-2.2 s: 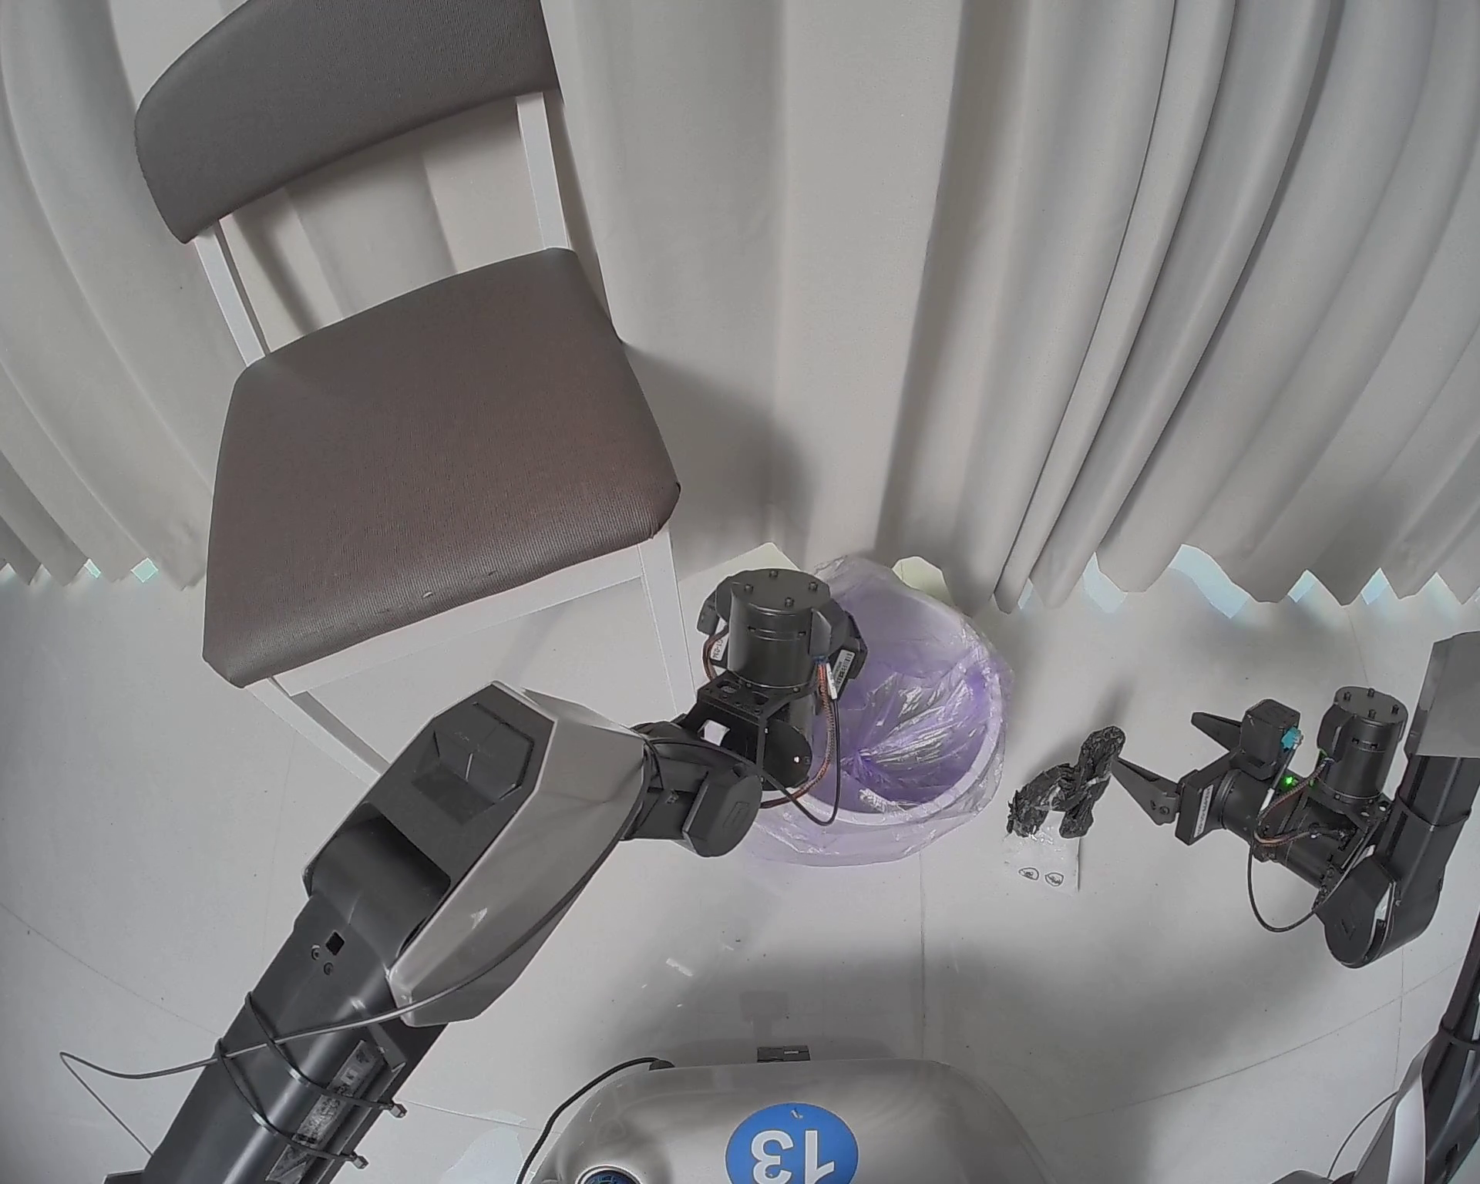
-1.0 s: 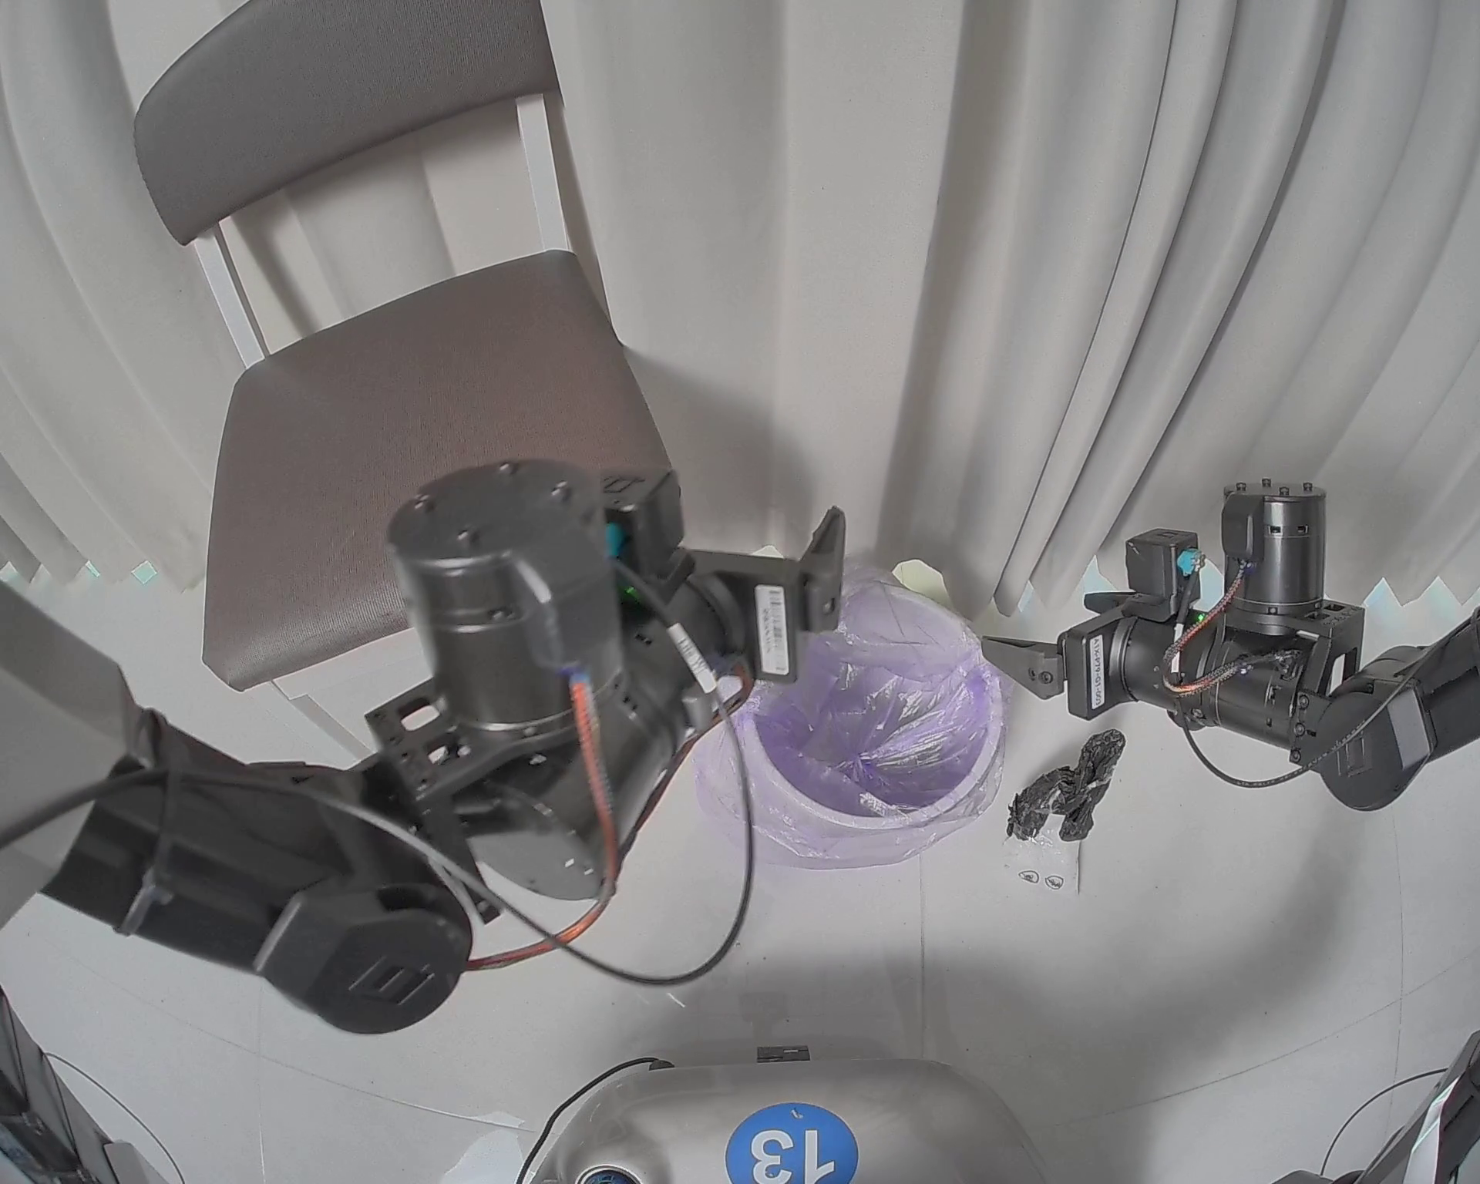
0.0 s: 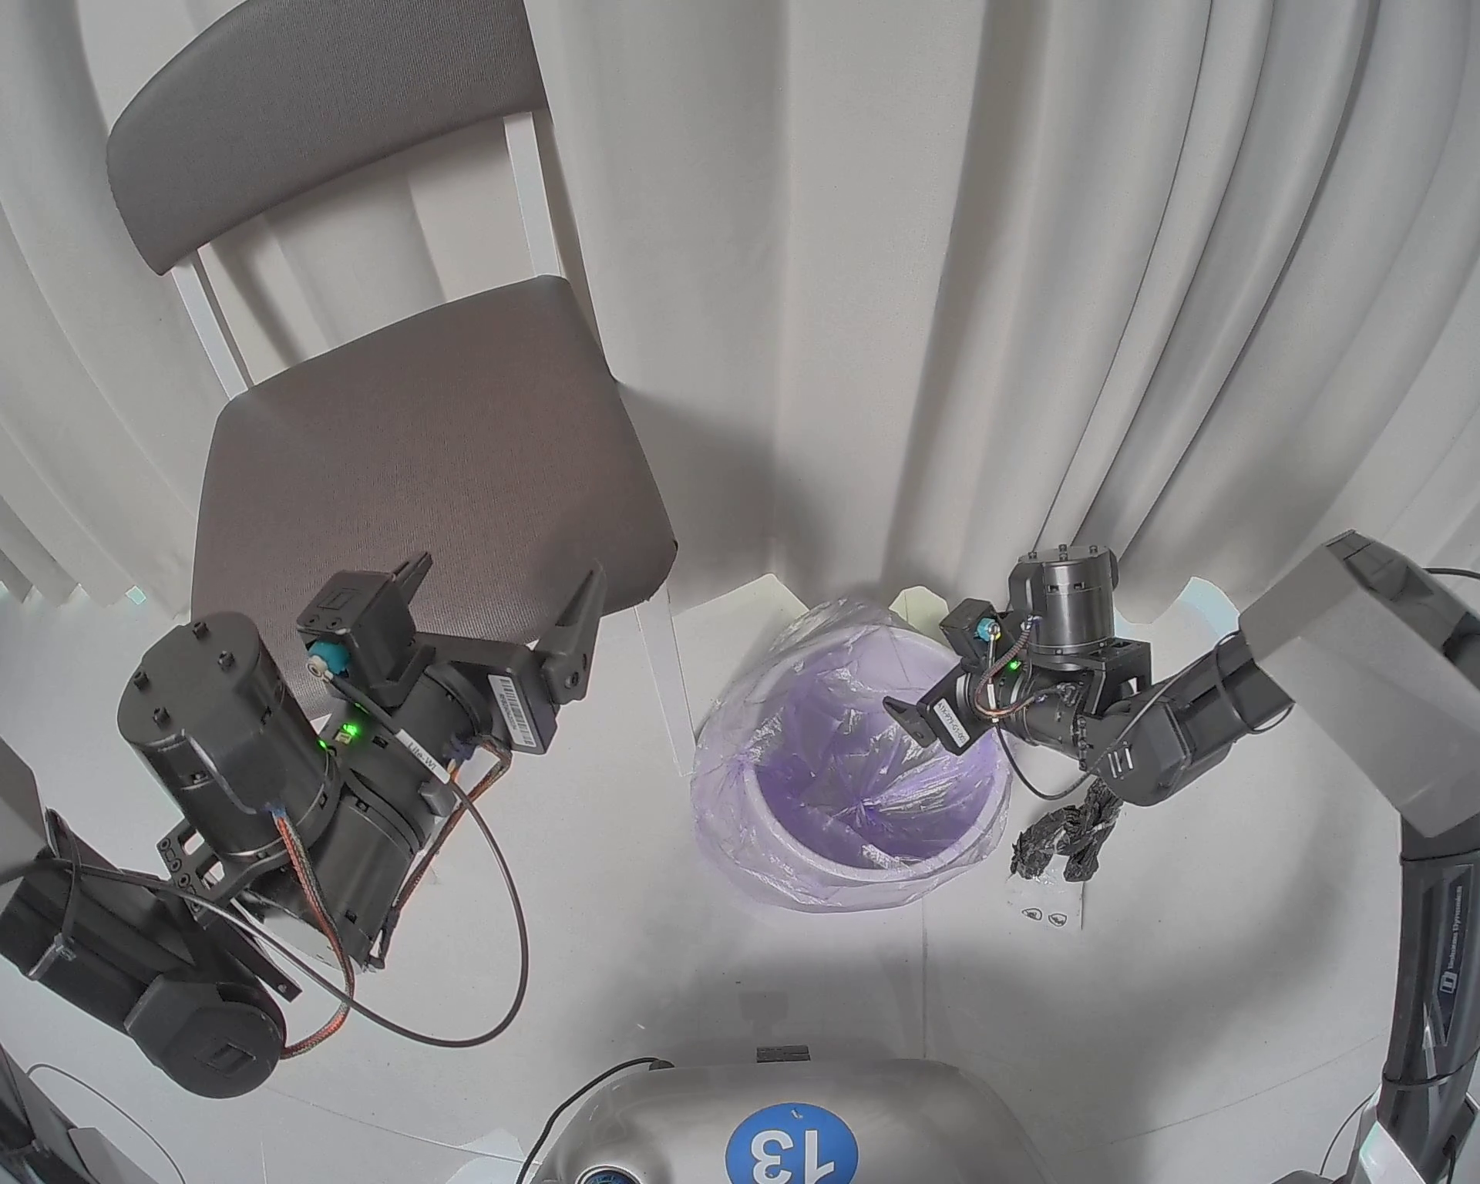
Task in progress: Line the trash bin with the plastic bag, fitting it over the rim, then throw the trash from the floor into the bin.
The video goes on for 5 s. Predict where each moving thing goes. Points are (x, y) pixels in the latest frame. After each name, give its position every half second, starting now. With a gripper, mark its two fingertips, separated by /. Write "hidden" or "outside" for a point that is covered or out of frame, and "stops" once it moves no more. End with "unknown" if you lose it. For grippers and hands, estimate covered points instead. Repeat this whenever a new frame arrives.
robot's right gripper: (890, 702)/(971, 630) (899, 674)/(977, 612) (915, 647)/(992, 589) (909, 686)/(984, 627) (905, 694)/(979, 637) (912, 685)/(989, 623) (827, 667)/(912, 595) (802, 691)/(882, 624) (790, 715)/(869, 654) (789, 710)/(869, 650) (829, 737)/(907, 666)

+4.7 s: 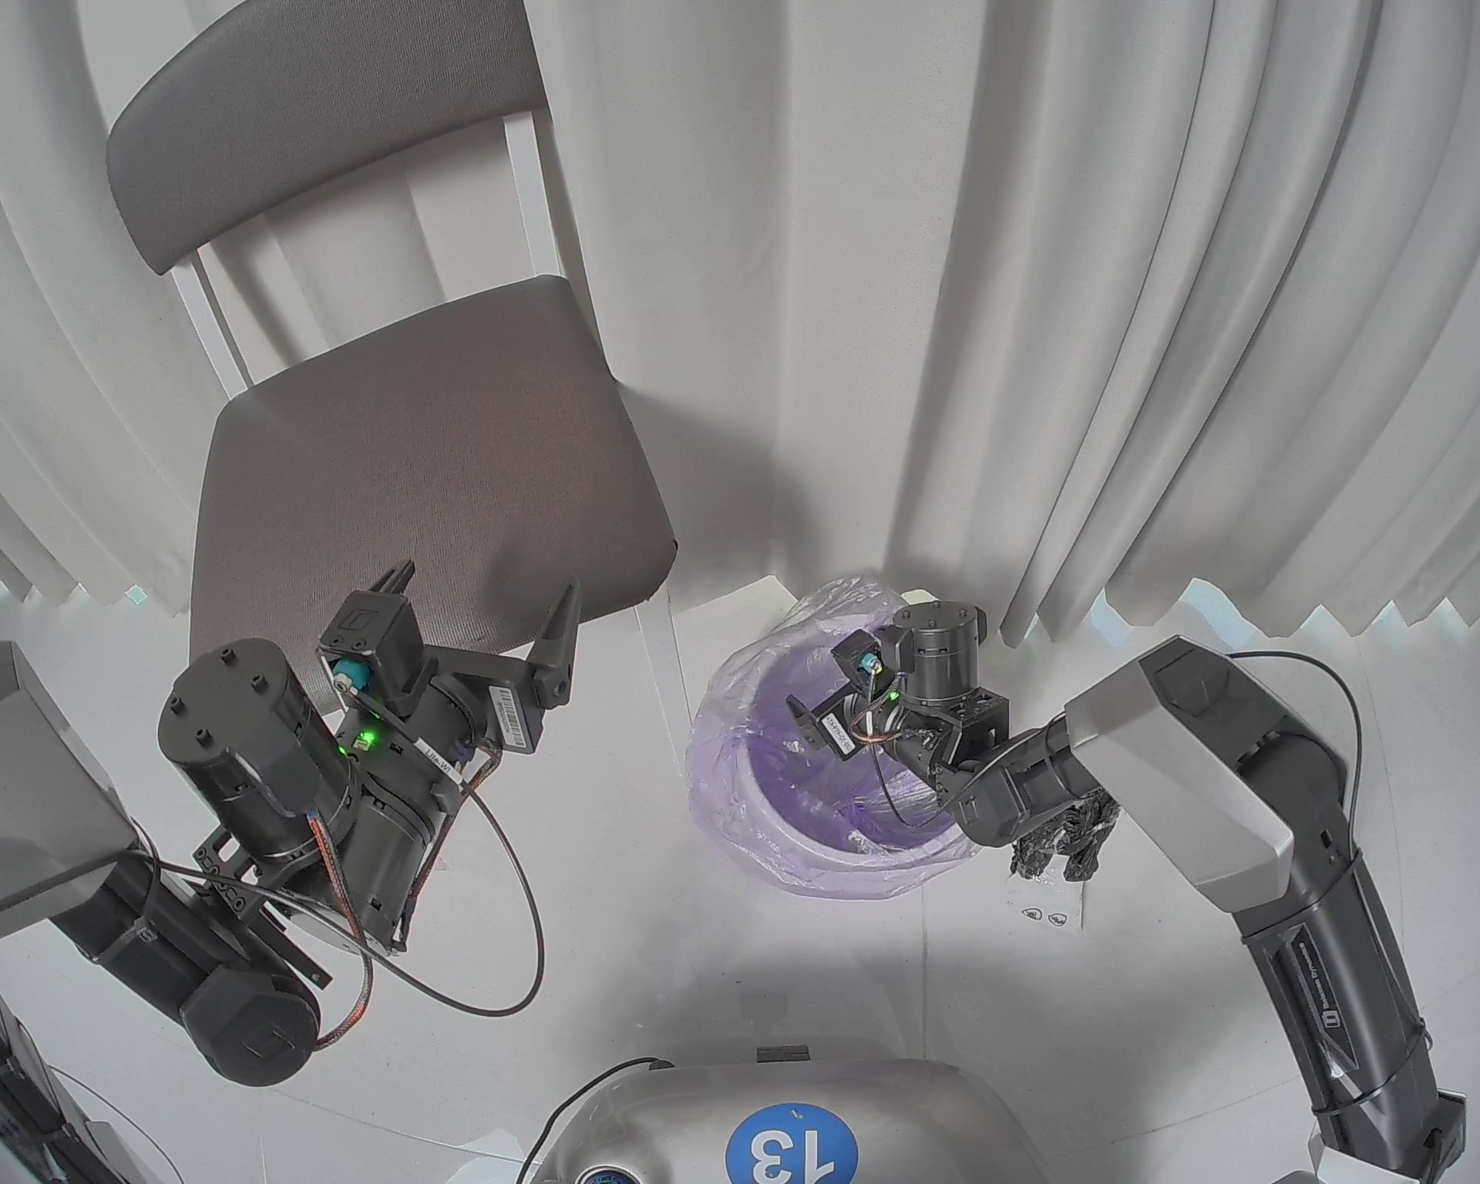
purple plastic bag: (844, 738) (844, 742) (844, 742) (842, 738) (844, 742) (844, 742) (844, 742) (843, 730) (842, 709) stops
round trash bin: (863, 742) (863, 747) (863, 747) (860, 742) (863, 747) (863, 747) (863, 747) (862, 732) (861, 708) stops
crumpled black plastic: (1071, 828) (1071, 828) (1071, 828) (1071, 828) (1071, 828) (1071, 828) (1071, 828) (1069, 816) (1067, 795) stops
white printed wrapper: (1045, 888) (1045, 888) (1045, 888) (1045, 888) (1045, 888) (1045, 888) (1045, 888) (1045, 876) (1043, 857) stops
robot's left gripper: (418, 573)/(575, 596) (421, 574)/(579, 599) (425, 579)/(582, 604) (425, 580)/(582, 605) (425, 580)/(582, 605) (430, 587)/(587, 615) (447, 601)/(608, 639) (478, 592)/(650, 658) (477, 596)/(650, 668) (490, 611)/(665, 690) (498, 622)/(674, 708)
robot's right gripper: (796, 700)/(878, 638) (845, 769)/(918, 693) (832, 774)/(903, 703) (829, 735)/(903, 670) (842, 738)/(918, 669) (897, 707)/(986, 641) (1041, 734)/(1137, 700) (1102, 769)/(1188, 750) (1090, 783)/(1170, 775) (1077, 800)/(1152, 799) (1078, 785)/(1154, 787)

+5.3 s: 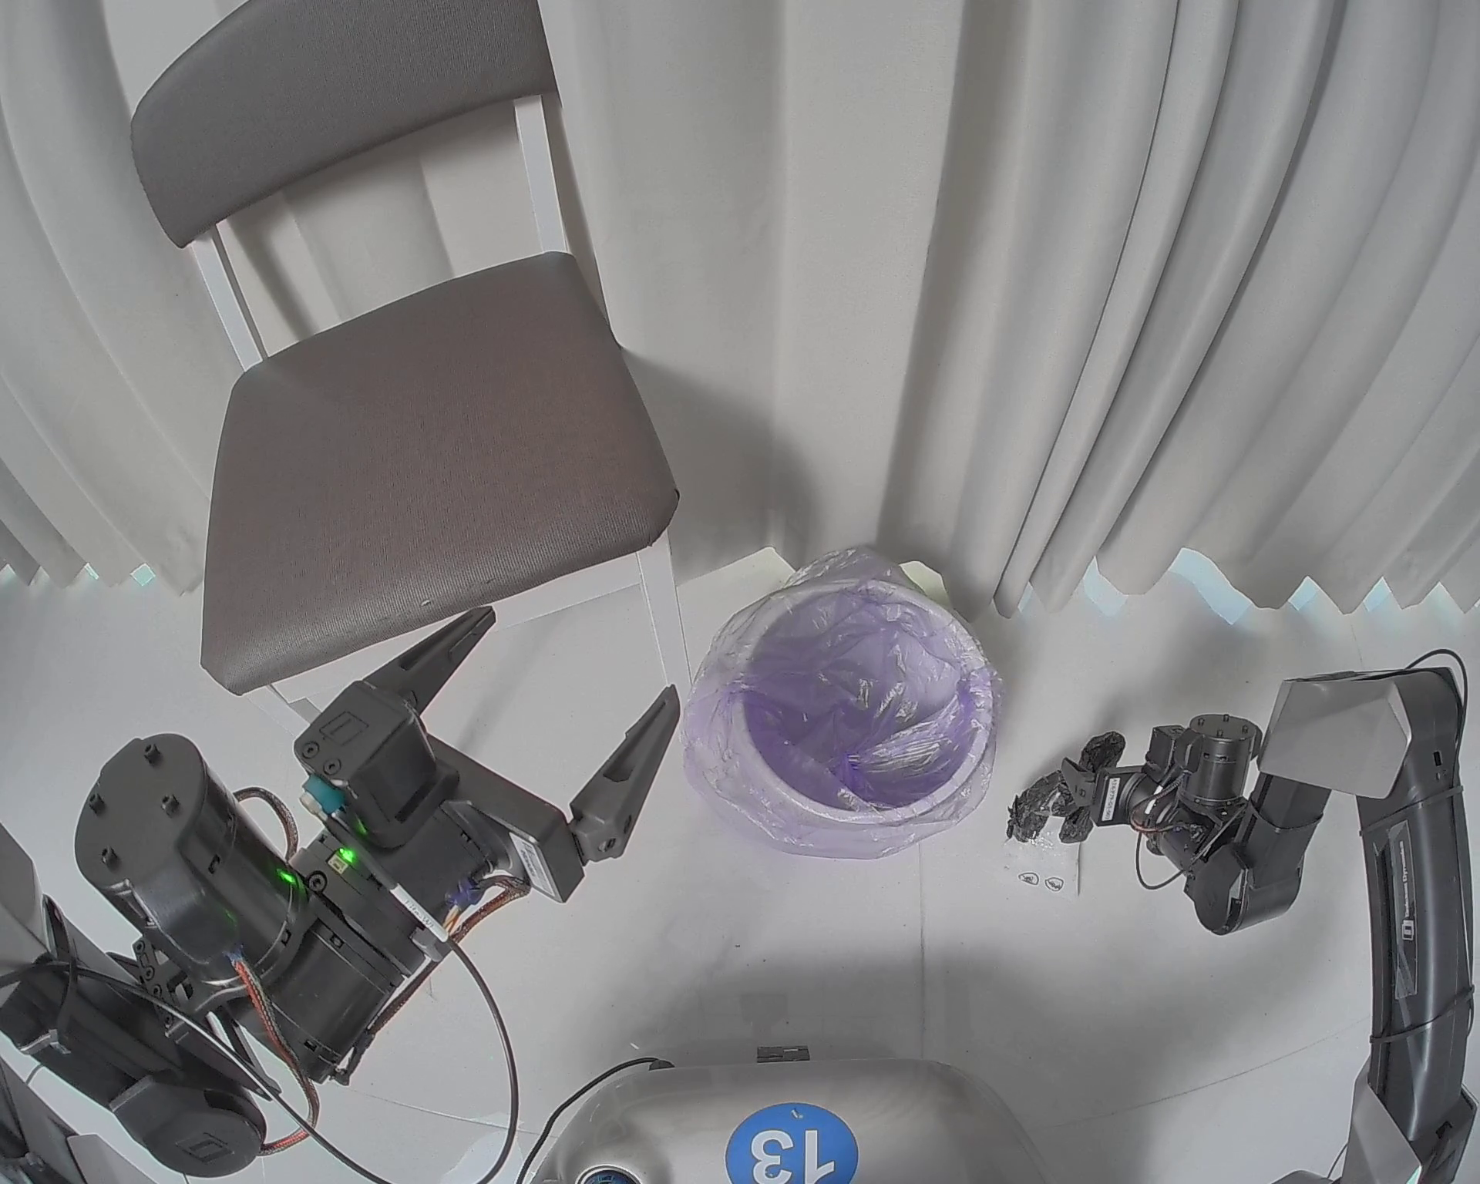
crumpled black plastic: (1066, 791) (1066, 791) (1066, 791) (1064, 791) (1063, 791) (1061, 791) (1057, 792) (1052, 776) (1041, 688) (1029, 601) (919, 601)
white printed wrapper: (1043, 853) (1043, 853) (1043, 853) (1043, 852) (1043, 850) (1043, 849) (1044, 849) (1043, 831) (1034, 745) (1024, 659) (919, 661)
robot's left gripper: (499, 627)/(675, 714) (501, 635)/(675, 724) (506, 646)/(679, 737) (511, 664)/(682, 756) (518, 673)/(686, 765) (516, 665)/(686, 756) (512, 654)/(683, 743) (539, 674)/(707, 767) (542, 679)/(711, 774) (541, 685)/(708, 783) (538, 686)/(705, 785)
robot's right gripper: (1070, 761)/(1148, 756) (1056, 766)/(1133, 759) (1047, 789)/(1124, 782) (1043, 795)/(1119, 788) (1040, 784)/(1115, 778) (1075, 782)/(1079, 782) (1076, 786)/(1079, 786) (1077, 777)/(1081, 777) (1089, 728)/(1092, 727) (1035, 587)/(1039, 585) (927, 590)/(933, 587)

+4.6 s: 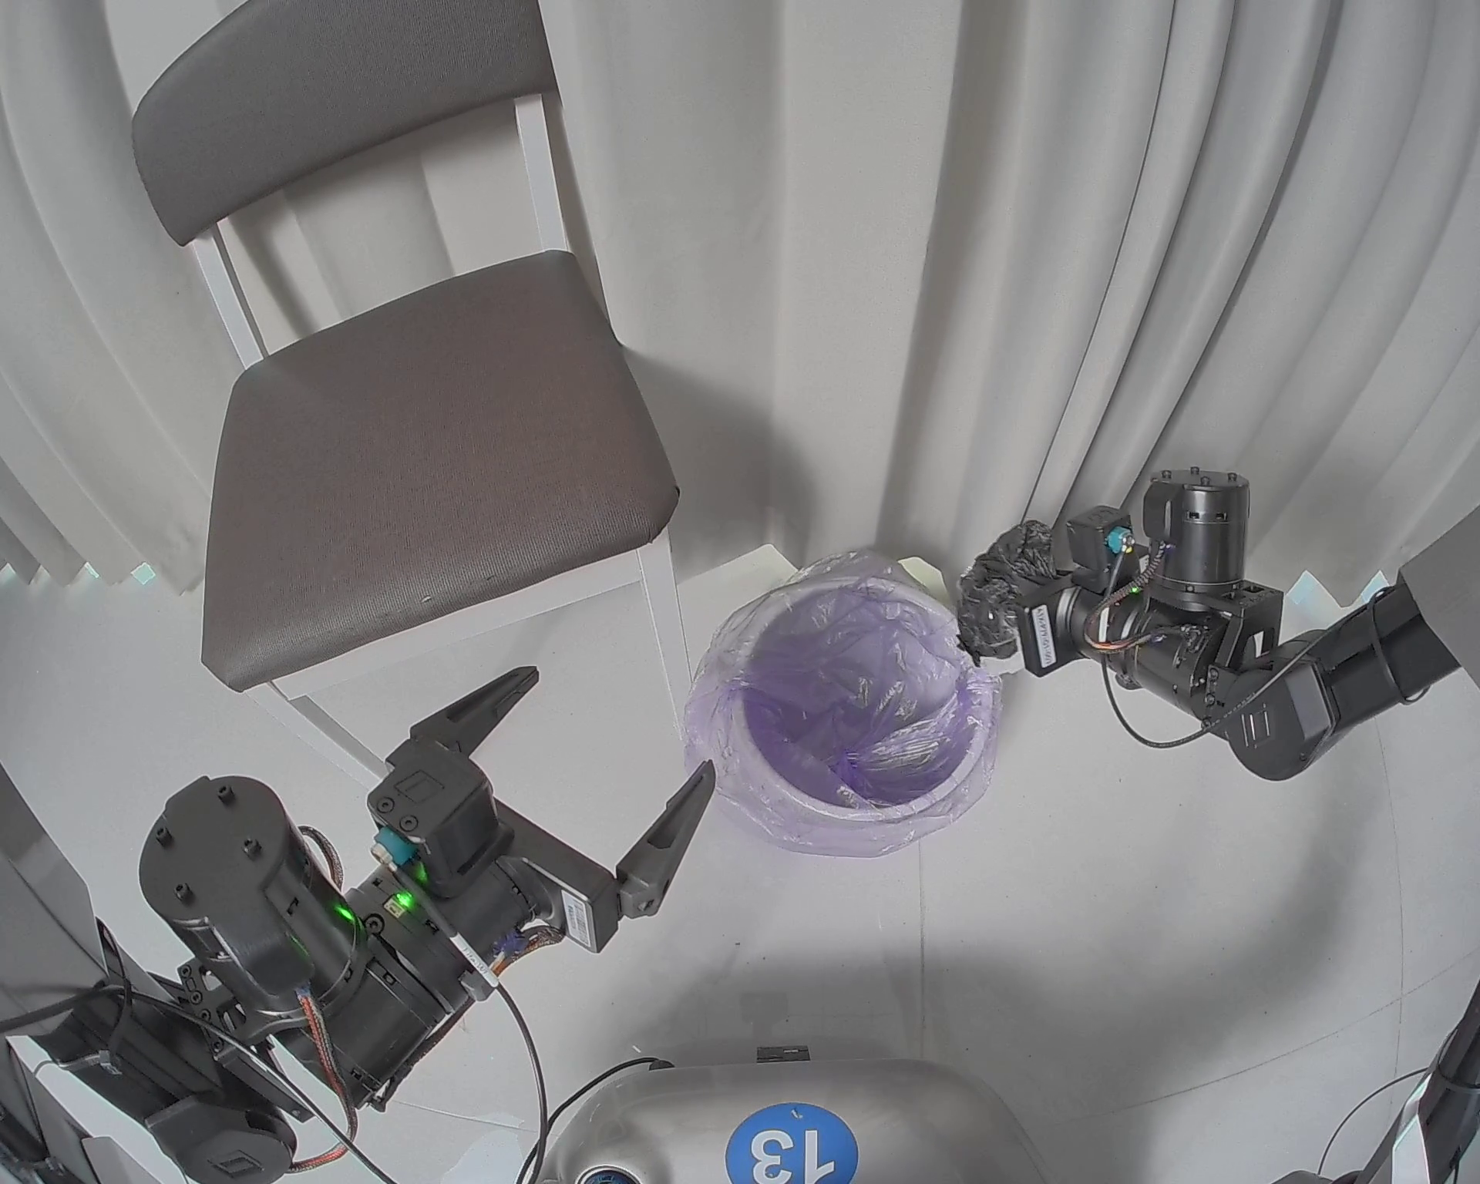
crumpled black plastic: (1008, 590) (897, 604) (856, 664) (874, 684) (873, 670) (850, 668) (816, 678) stops
white printed wrapper: (1006, 641) (897, 666) (849, 724) (874, 733) (878, 727) (876, 732) (869, 745) stops
robot's left gripper: (541, 687)/(708, 785) (538, 686)/(705, 786) (536, 690)/(703, 791) (537, 691)/(703, 791) (540, 693)/(707, 794) (542, 694)/(709, 796) (545, 711)/(708, 812) (554, 774)/(700, 869) (550, 797)/(689, 889) (545, 802)/(683, 894) (540, 802)/(676, 893)
robot's right gripper: (1007, 577)/(1012, 575) (917, 600)/(922, 597) (892, 655)/(897, 653) (893, 670)/(897, 668) (901, 629)/(906, 627) (846, 657)/(950, 605) (894, 681)/(994, 622) (1009, 730)/(1102, 665) (975, 710)/(1075, 664) (824, 680)/(924, 643) (779, 692)/(872, 658)

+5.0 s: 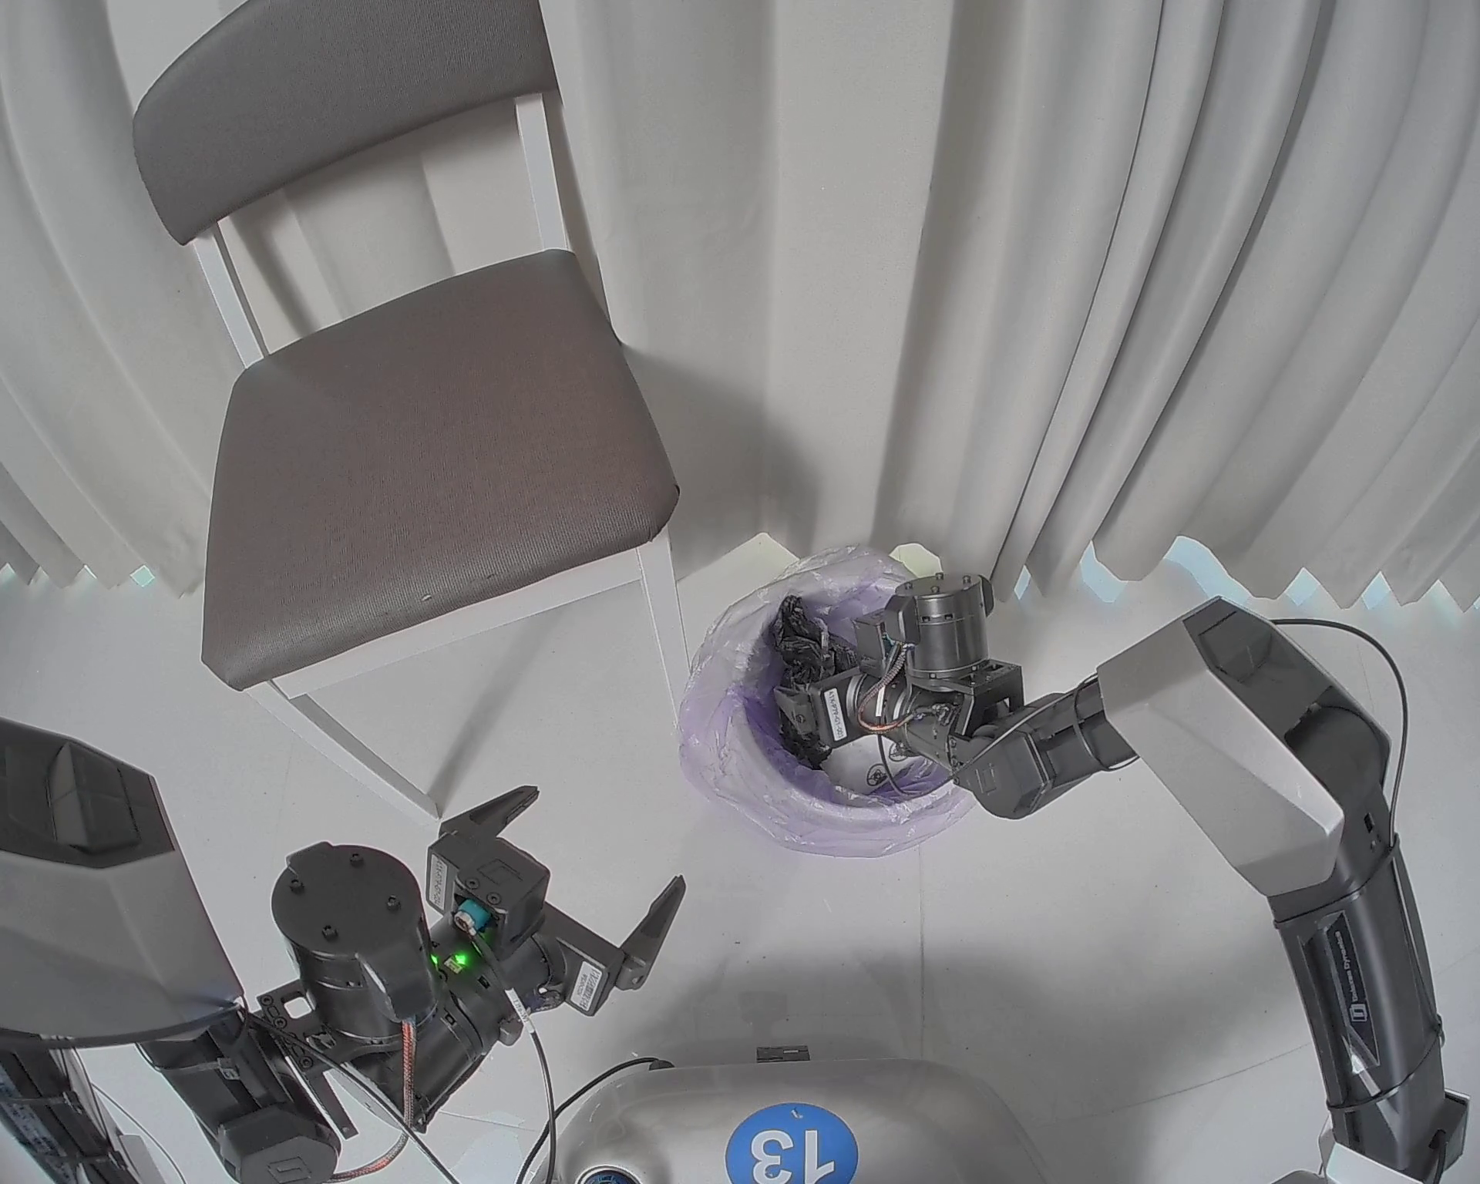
purple plastic bag: (839, 703) (839, 703) (857, 713) (860, 715) (860, 715) (860, 715) (860, 715) (864, 713) (890, 709) stops
round trash bin: (867, 701) (869, 701) (879, 707) (880, 708) (879, 708) (879, 708) (879, 708) (879, 708) (895, 704) (907, 700) (910, 696)
crumpled black plastic: (816, 678) (821, 680) (852, 701) (849, 699) (844, 696) (844, 696) (844, 696) (844, 696) (865, 691) (875, 686) (877, 684)
white printed wrapper: (869, 747) (872, 749) (889, 765) (888, 763) (884, 761) (883, 761) (883, 761) (883, 761) (904, 756) stops
robot's left gripper: (540, 802)/(676, 893) (540, 805)/(676, 896) (542, 807)/(677, 898) (542, 808)/(677, 899) (543, 812)/(676, 903) (583, 753)/(688, 827) (630, 700)/(716, 764) (659, 687)/(732, 750) (697, 731)/(770, 788) (708, 696)/(797, 735) (693, 709)/(786, 746)
robot's right gripper: (779, 692)/(872, 658) (834, 677)/(841, 675) (888, 720)/(892, 718) (882, 707)/(891, 702) (874, 713)/(965, 666) (990, 732)/(1085, 678) (1089, 700)/(1184, 657) (1093, 725)/(1186, 684) (1084, 735)/(1173, 698) (1057, 732)/(1139, 705) (1020, 735)/(1096, 714)

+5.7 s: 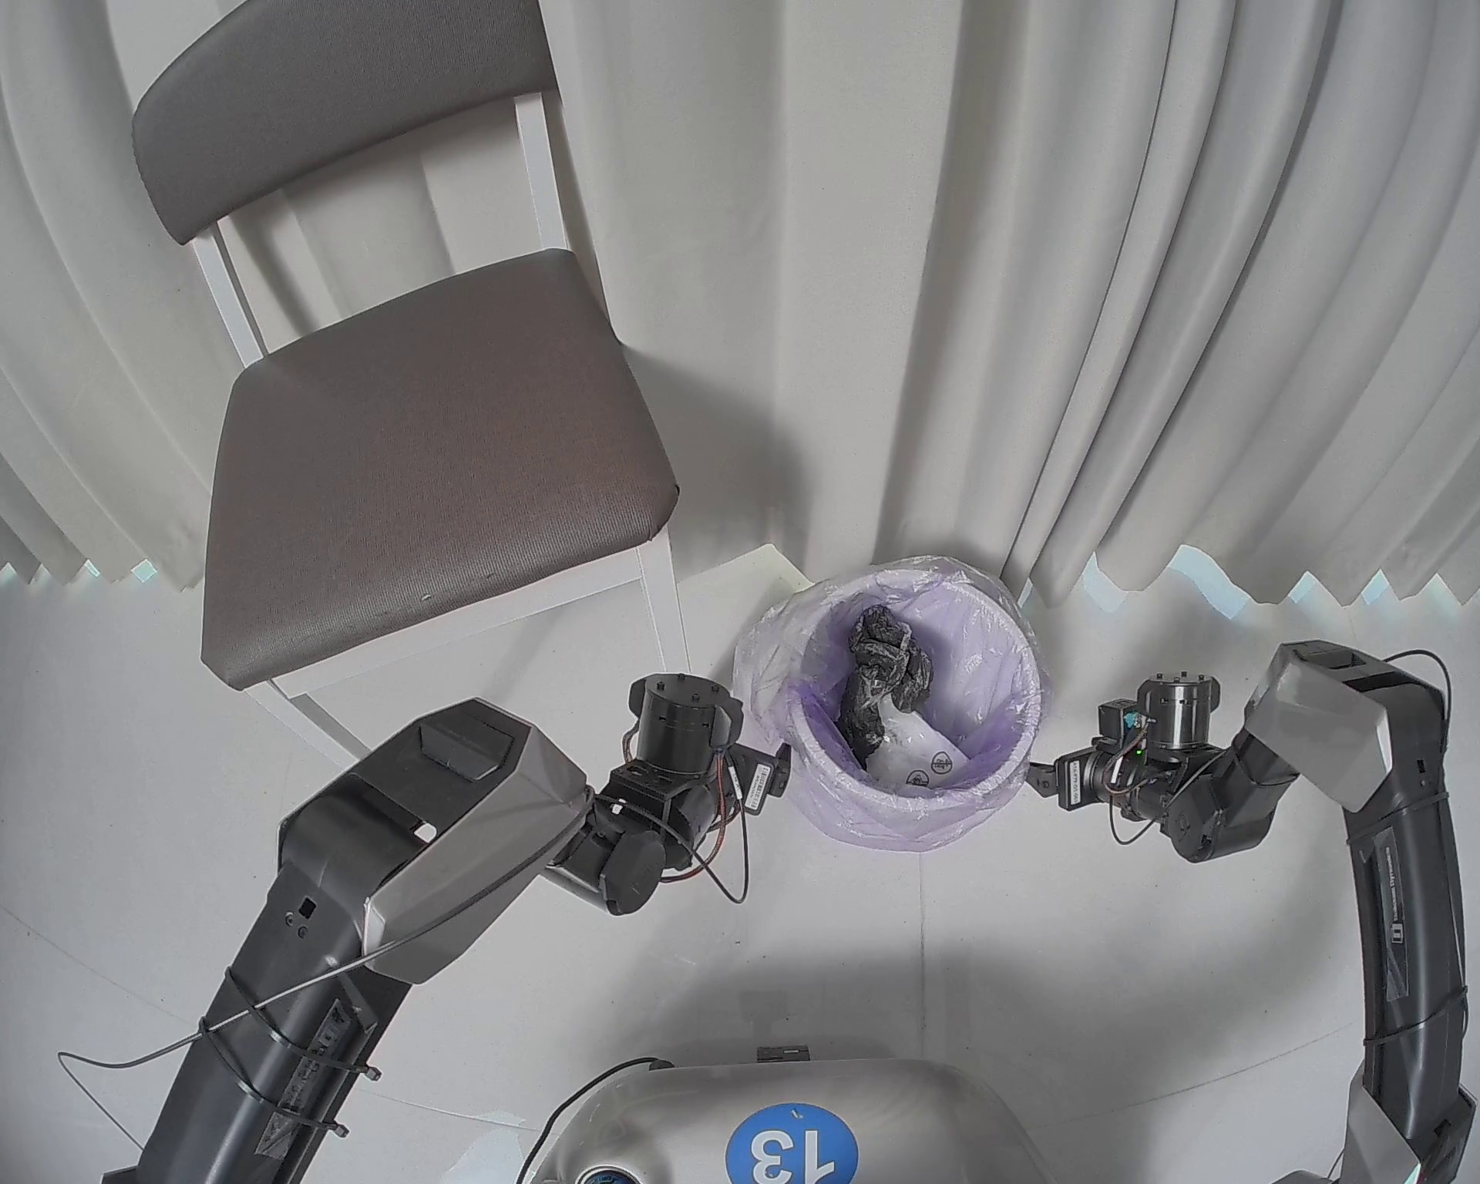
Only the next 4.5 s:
robot's left gripper: (689, 723)/(783, 761) (687, 737)/(791, 785) (690, 677)/(814, 730) (542, 492)/(692, 513) (321, 361)/(471, 357) (10, 278)/(112, 233) outside outside outside (67, 994)/(168, 1040)
robot's right gripper: (1024, 765)/(1096, 745) (1085, 758)/(1160, 731) (1142, 715)/(1222, 696) (1250, 616)/(1328, 616) (1313, 504)/(1385, 518) outside outside outside outside (1408, 983)/outside

